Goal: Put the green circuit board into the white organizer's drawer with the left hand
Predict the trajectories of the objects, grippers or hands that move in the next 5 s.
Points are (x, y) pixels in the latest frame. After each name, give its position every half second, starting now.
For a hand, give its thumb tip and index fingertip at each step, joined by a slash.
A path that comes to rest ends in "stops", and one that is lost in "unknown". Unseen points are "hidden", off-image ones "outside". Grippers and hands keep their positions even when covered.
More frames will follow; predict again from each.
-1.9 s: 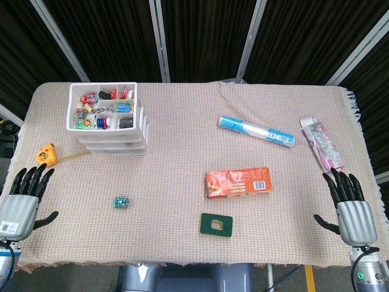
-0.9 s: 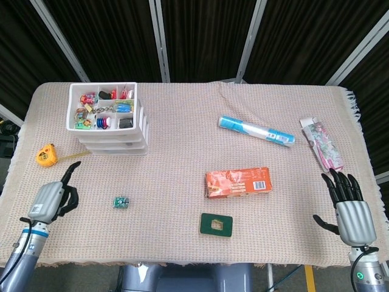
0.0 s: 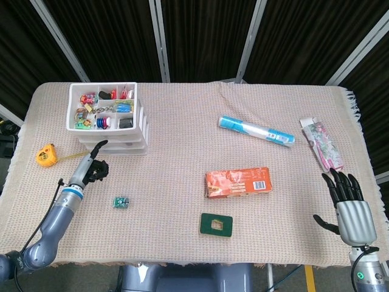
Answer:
clear plastic organizer drawer: (107, 123) (107, 123) (108, 122) (109, 124) (108, 128) (108, 130) (108, 130) (108, 130) (108, 133) (108, 141) (108, 149)
left robot hand: (106, 164)/(107, 141) (111, 160)/(114, 139) (116, 159)/(119, 139) (118, 159)/(122, 141) (114, 163)/(121, 147) (106, 167)/(115, 151) (94, 168)/(104, 150) (88, 162)/(97, 144) (87, 157)/(94, 145) (88, 161)/(96, 157) (85, 167)/(95, 162)

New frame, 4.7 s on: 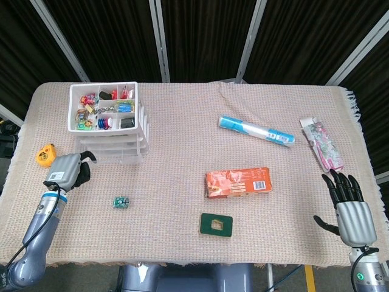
green circuit board: (121, 203) (121, 203) (121, 203) (121, 203) (121, 203) (121, 203) (121, 203) (121, 203) (124, 204) (133, 202) (134, 179)
clear plastic organizer drawer: (108, 145) (108, 152) stops
left robot hand: (87, 164)/(95, 161) (84, 170)/(95, 163) (91, 173)/(89, 137) (98, 206)/(108, 170) (111, 218)/(123, 197) (115, 216)/(126, 193) (117, 214)/(127, 189) (118, 211)/(126, 189) (122, 208)/(129, 192) (130, 207)/(138, 192) (130, 184)/(137, 168)

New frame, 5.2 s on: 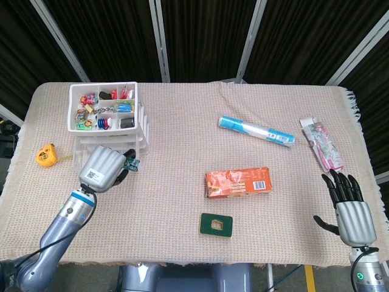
green circuit board: (131, 164) (110, 153) (103, 157) (103, 161) (103, 160) (103, 160) (103, 160) (103, 160) (102, 153) (101, 147) hidden
clear plastic organizer drawer: (107, 153) (107, 153) (107, 154) (108, 155) (108, 155) (108, 155) (108, 155) (108, 155) (107, 149) (106, 139) (106, 128)
left robot hand: (127, 170)/(133, 153) (107, 159)/(112, 142) (100, 162)/(104, 143) (100, 165)/(104, 143) (105, 167)/(111, 148) (110, 182)/(126, 167) (113, 204)/(123, 191) (113, 197)/(121, 186) (111, 186)/(118, 175) (108, 175)/(114, 163) (108, 163)/(112, 151)

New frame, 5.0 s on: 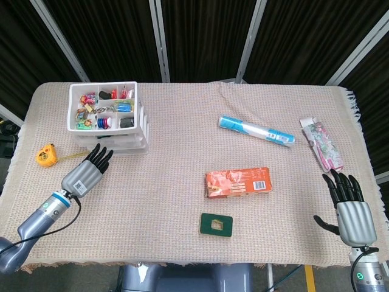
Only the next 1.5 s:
left robot hand: (108, 163)/(112, 151) (105, 156)/(107, 143) (103, 160)/(103, 150) (71, 209)/(70, 166)

